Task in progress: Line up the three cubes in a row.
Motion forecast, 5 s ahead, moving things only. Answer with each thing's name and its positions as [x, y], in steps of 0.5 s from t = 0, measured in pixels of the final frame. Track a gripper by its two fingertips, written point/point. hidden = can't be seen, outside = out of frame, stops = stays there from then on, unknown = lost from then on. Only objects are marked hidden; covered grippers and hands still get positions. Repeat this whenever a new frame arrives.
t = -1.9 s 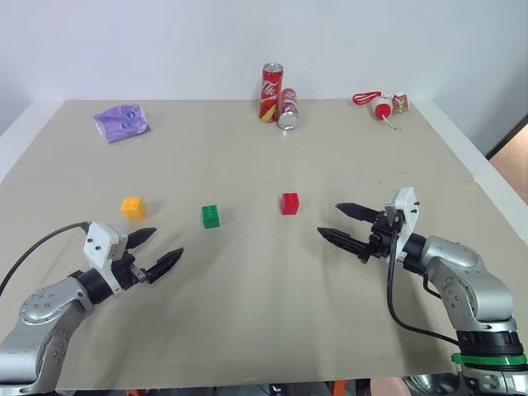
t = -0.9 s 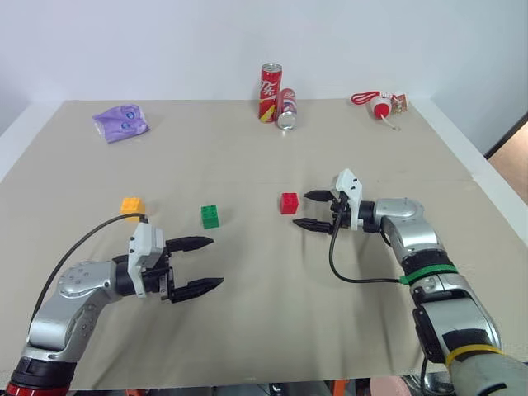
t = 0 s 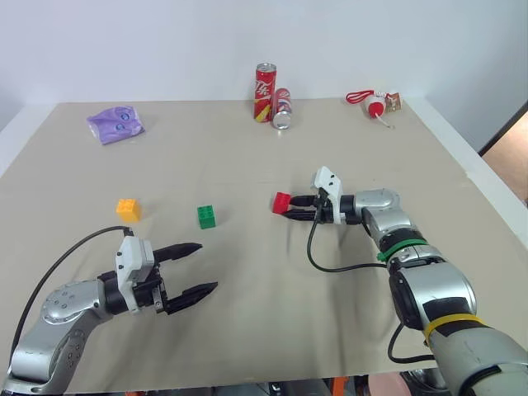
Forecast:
red cube: [281, 203] [283, 237] [281, 247] [291, 241] [303, 237] stops
left gripper: [203, 245]/[219, 283] [195, 243]/[208, 282] [194, 242]/[204, 281] [195, 242]/[205, 281] [195, 243]/[206, 283] [192, 247]/[202, 286] [188, 238]/[201, 273] [182, 225]/[199, 254] [185, 213]/[206, 237] [189, 205]/[209, 226] [193, 206]/[208, 222]
right gripper: [287, 200]/[280, 214] [289, 230]/[285, 247] [287, 240]/[283, 259] [297, 234]/[292, 252] [308, 231]/[304, 248] [306, 230]/[301, 247] [315, 220]/[316, 246] [320, 173]/[319, 204] [292, 170]/[293, 204] [282, 177]/[284, 212] [281, 177]/[282, 212]

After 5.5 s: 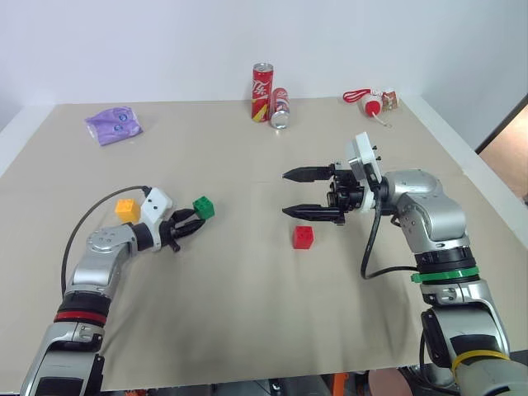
green cube: [204, 208] [241, 220] [253, 235] [256, 236] stops
left gripper: [196, 210]/[206, 219] [235, 220]/[241, 232] [247, 233]/[249, 246] [250, 233]/[252, 247] [255, 235]/[256, 249] [253, 234]/[254, 248] [249, 220]/[252, 251] [212, 203]/[224, 231] [150, 185]/[183, 192] [91, 195]/[131, 192] [103, 200]/[143, 198]
right gripper: [281, 176]/[281, 210] [285, 176]/[285, 211] [324, 203]/[325, 238] [331, 208]/[332, 243] [325, 202]/[326, 238] [324, 201]/[325, 237] [323, 196]/[322, 233] [312, 181]/[311, 218] [292, 172]/[292, 207] [282, 174]/[284, 211] [280, 175]/[281, 212]

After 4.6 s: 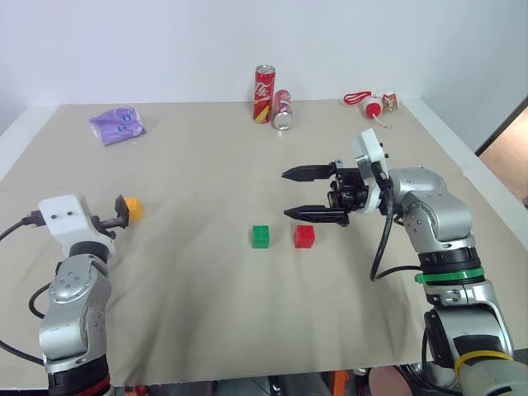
yellow cube: [130, 209] [129, 209] [130, 209] [144, 206] [191, 207] [217, 238] [216, 236] [219, 235] [219, 236] [210, 238] [216, 237]
left gripper: [79, 199]/[120, 194] [105, 202]/[145, 200] [116, 208]/[151, 207] [134, 207]/[156, 208] [185, 205]/[202, 215] [214, 234]/[225, 251] [214, 231]/[224, 248] [217, 230]/[227, 247] [224, 224]/[225, 257] [182, 224]/[185, 255] [127, 188]/[156, 196]
right gripper: [280, 175]/[283, 212] [280, 175]/[281, 213] [281, 176]/[281, 213] [285, 177]/[285, 214] [301, 195]/[304, 231] [318, 210]/[320, 245] [322, 206]/[322, 241] [320, 199]/[320, 234] [319, 197]/[318, 233] [314, 191]/[315, 226] [302, 171]/[300, 203]

